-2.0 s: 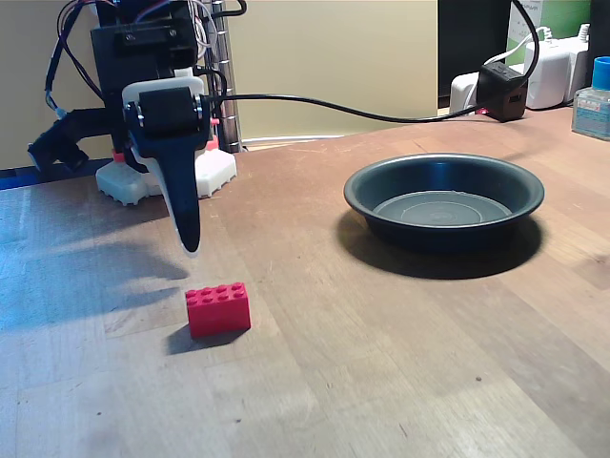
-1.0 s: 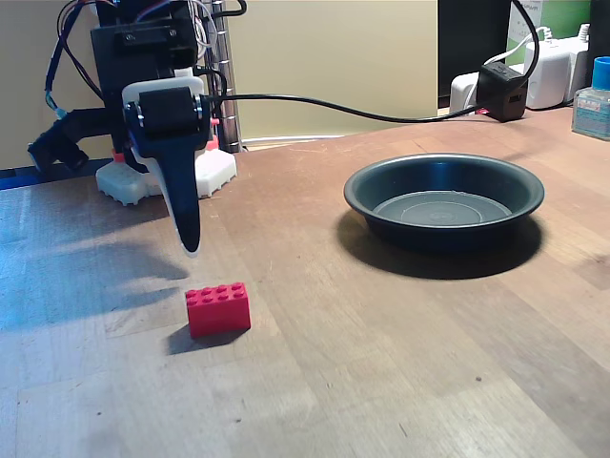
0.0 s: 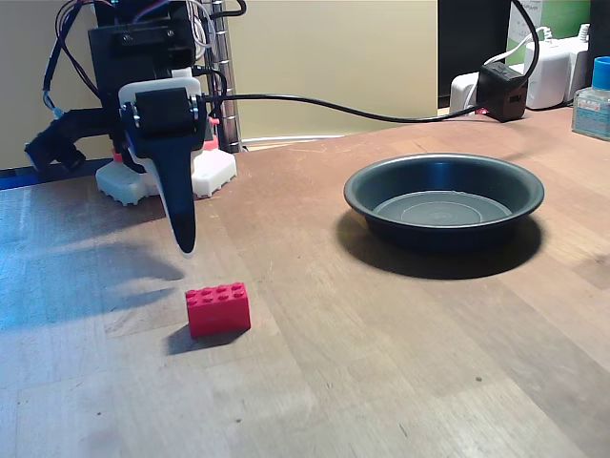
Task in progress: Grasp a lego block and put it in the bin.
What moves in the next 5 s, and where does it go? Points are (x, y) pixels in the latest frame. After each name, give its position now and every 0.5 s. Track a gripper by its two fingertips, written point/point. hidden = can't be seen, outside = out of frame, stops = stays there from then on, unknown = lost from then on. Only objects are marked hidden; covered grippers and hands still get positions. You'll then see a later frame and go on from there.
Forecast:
red lego block: (218, 310) (218, 310) (218, 310) (218, 310) (218, 310) (218, 310) (218, 310) (218, 310) (217, 308) (213, 300) (208, 292)
black and white gripper: (188, 251)/(188, 256) (189, 258)/(190, 261) (176, 198)/(177, 195) (183, 216)/(183, 208) (196, 244)/(190, 225) (212, 279)/(198, 244) (224, 306)/(203, 259) (228, 322)/(205, 271) (230, 333)/(207, 280) (227, 323)/(209, 283) (224, 313)/(211, 286)

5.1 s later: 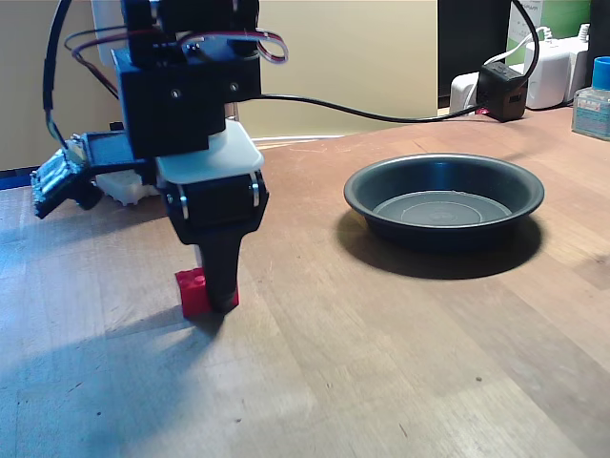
red lego block: (207, 290) (209, 256) (210, 222) (241, 177) (302, 148) (349, 134) (402, 140) (443, 164) (453, 195) (455, 201) (455, 201)
black and white gripper: (223, 311)/(212, 286) (223, 277)/(212, 255) (222, 243)/(213, 225) (251, 198)/(243, 184) (310, 166)/(302, 156) (356, 152)/(348, 144) (410, 156)/(400, 148) (448, 172)/(438, 163) (456, 182)/(446, 173) (443, 160)/(439, 156) (424, 140)/(418, 135)

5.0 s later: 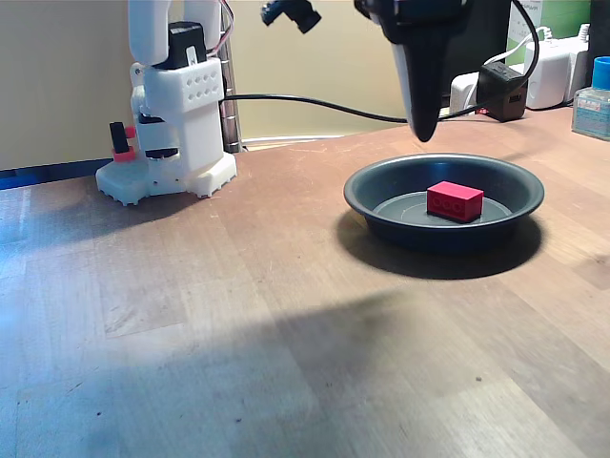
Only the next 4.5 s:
black and white gripper: (424, 140)/(418, 135) (272, 145)/(266, 141) (178, 193)/(177, 190) (165, 239)/(164, 236) (167, 252)/(166, 251) (167, 257)/(166, 258) (167, 261)/(167, 264) (168, 263)/(168, 266) stops

